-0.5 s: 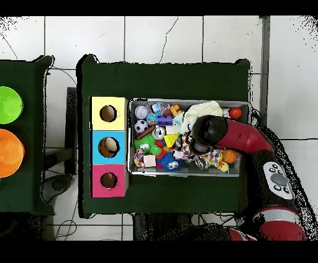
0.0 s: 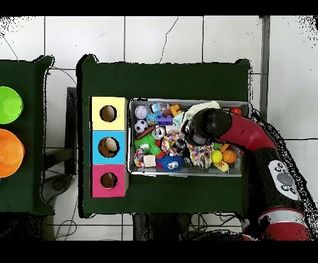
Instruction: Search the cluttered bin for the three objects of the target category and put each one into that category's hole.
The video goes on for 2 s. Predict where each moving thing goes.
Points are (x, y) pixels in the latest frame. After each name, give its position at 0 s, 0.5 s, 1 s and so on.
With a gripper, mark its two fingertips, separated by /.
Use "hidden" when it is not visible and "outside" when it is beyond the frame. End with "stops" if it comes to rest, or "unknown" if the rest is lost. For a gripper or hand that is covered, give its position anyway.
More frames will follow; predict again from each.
colorful polka-dot cloth: (186, 147) (180, 141) stops
robot gripper: (178, 148)/(183, 138) (175, 131)/(180, 120) (172, 135)/(177, 124) (188, 161)/(193, 148) (228, 172)/(233, 162)

